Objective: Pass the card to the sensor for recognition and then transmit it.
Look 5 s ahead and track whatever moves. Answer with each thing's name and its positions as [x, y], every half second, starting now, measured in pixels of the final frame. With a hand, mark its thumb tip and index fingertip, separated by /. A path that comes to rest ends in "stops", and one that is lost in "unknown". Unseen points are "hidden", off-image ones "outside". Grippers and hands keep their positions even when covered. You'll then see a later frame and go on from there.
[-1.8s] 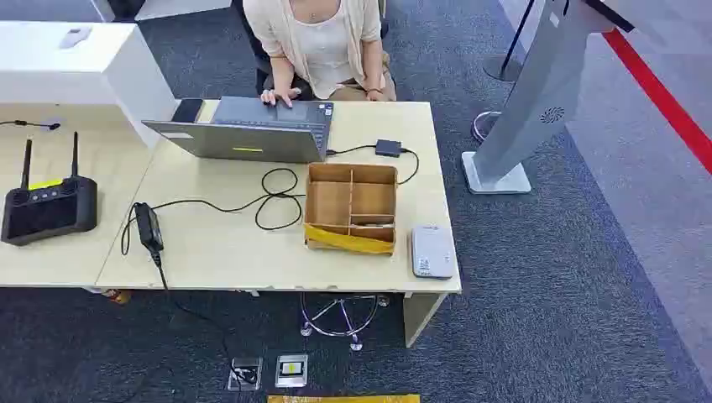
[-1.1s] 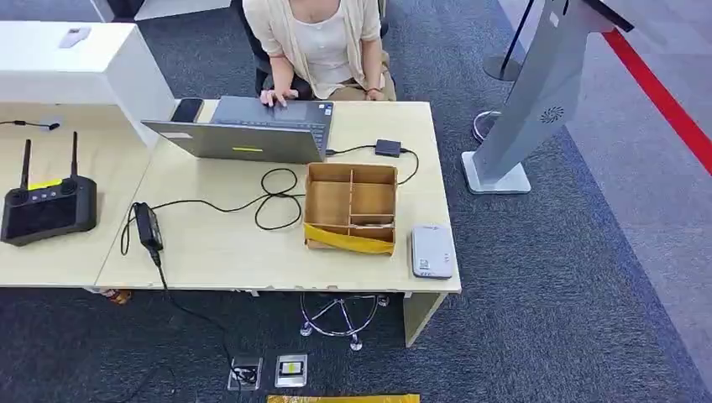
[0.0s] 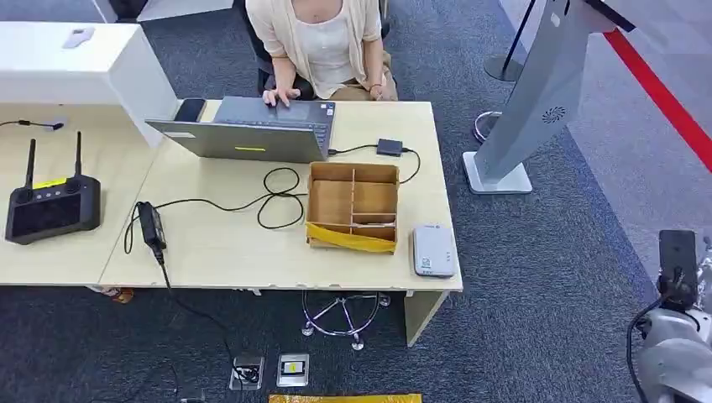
white printed card: hidden [421, 73] [483, 114] [477, 132] [479, 145] [480, 149] [462, 133] [449, 131] [435, 137] [431, 140] [420, 148]
right robot hand: [681, 278]/[708, 243] [656, 227]/[670, 175] [605, 196]/[623, 143] [553, 186]/[582, 135] [544, 214]/[580, 176] [554, 240]/[594, 212] [524, 181]/[563, 117] [487, 186]/[517, 115] [456, 185]/[478, 112] [435, 179]/[454, 111] [422, 178]/[437, 111]
human hand on the left: [299, 92]/[288, 106] [293, 92]/[281, 101] [290, 91]/[278, 99] [291, 91]/[279, 99] [294, 92]/[282, 99] [295, 92]/[283, 99] [289, 91]/[278, 99] stops
human hand on the right: [369, 93]/[373, 102] [424, 68]/[423, 81] [481, 106]/[476, 117] [475, 121]/[471, 131] [479, 132]/[472, 141] [482, 136]/[472, 143] [463, 123]/[454, 130] [453, 120]/[444, 126] [439, 125]/[438, 130] [432, 128]/[438, 132] [423, 136]/[430, 140]

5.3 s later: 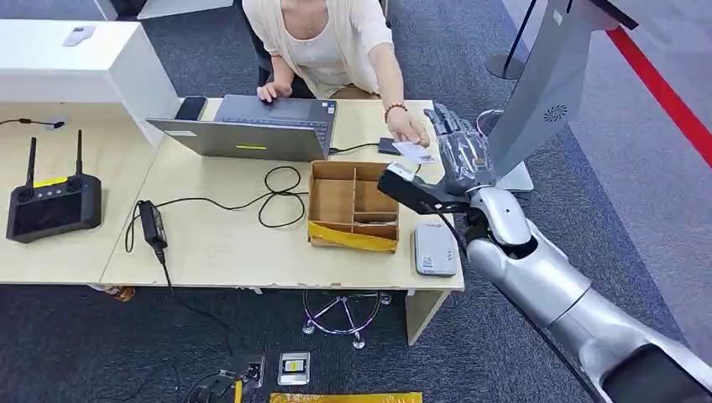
white printed card: [414, 153] [412, 154] [417, 159] [419, 174] [421, 189] [423, 202] [427, 212] [429, 221] [431, 227] stops
right robot hand: [415, 177]/[427, 111] [417, 173]/[424, 124] [422, 167]/[423, 153] [423, 181]/[424, 168] [425, 195]/[424, 184] [427, 208]/[425, 198] [430, 217]/[427, 207] [431, 227]/[429, 217] [435, 232]/[433, 222] stops
human hand on the right: [417, 140]/[425, 145] [415, 141]/[424, 146] [418, 153]/[413, 163] [400, 127]/[394, 136] [382, 101]/[375, 109] [367, 82]/[361, 90] [364, 92]/[369, 100] stops

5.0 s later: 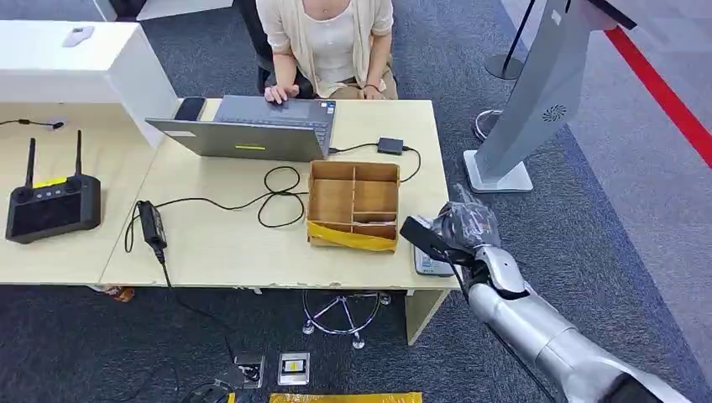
white printed card: [431, 230] [426, 175] [412, 150] [403, 145] [400, 135] [398, 118] [390, 118] [380, 121] stops
right robot hand: [434, 235]/[432, 225] [431, 179]/[428, 169] [417, 155]/[414, 147] [407, 155]/[402, 145] [406, 156]/[405, 130] [406, 154]/[413, 103] [419, 167]/[432, 112] [436, 184]/[454, 130] [422, 207]/[438, 148] [407, 231]/[421, 166] [397, 251]/[408, 185]
human hand on the left: [297, 90]/[285, 100] [305, 92]/[286, 110] [300, 89]/[287, 100] [286, 90]/[272, 96] [278, 91]/[265, 95] [279, 90]/[266, 95] [286, 90]/[272, 96] [294, 90]/[279, 98] [296, 90]/[281, 100] [299, 90]/[282, 103] [299, 90]/[285, 104]
human hand on the right: [363, 92]/[368, 101] [362, 91]/[367, 100] [370, 75]/[370, 84] [393, 101]/[396, 109] [402, 121]/[410, 127] [398, 112]/[406, 119] [390, 110]/[398, 115] [382, 110]/[390, 114] stops

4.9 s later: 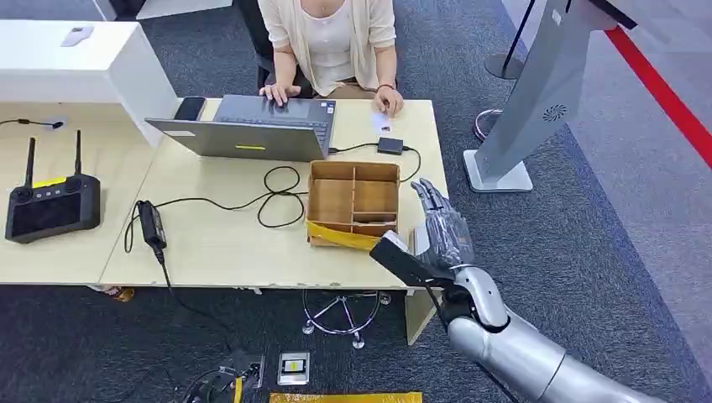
right robot hand: [402, 249]/[413, 184] [378, 258]/[390, 193] [368, 262]/[377, 197] [368, 257]/[383, 193] [368, 254]/[381, 193] [365, 252]/[374, 192] [361, 249]/[369, 189] [361, 250]/[369, 191] [364, 249]/[370, 194] [369, 245]/[372, 202] [368, 239]/[364, 227]
left robot hand: [233, 390]/[221, 374] [230, 389]/[219, 373] [235, 383]/[224, 366] [241, 378]/[229, 360] [245, 375]/[232, 356] [247, 374]/[234, 355] [248, 373]/[235, 354] [249, 375]/[236, 356] [250, 377]/[236, 358] stops

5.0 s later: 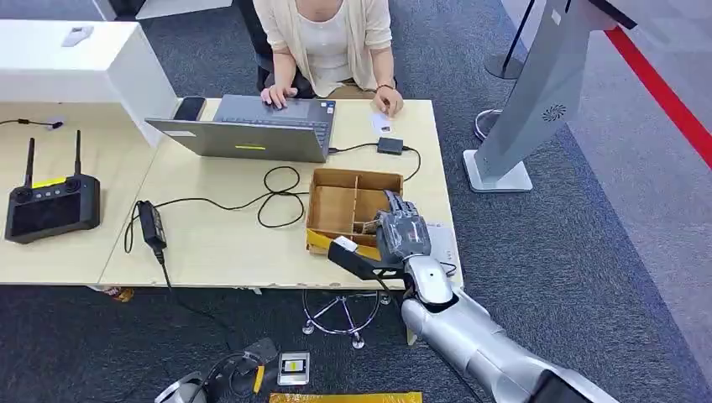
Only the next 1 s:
robot's right hand: [394, 231] [394, 231] [398, 203]

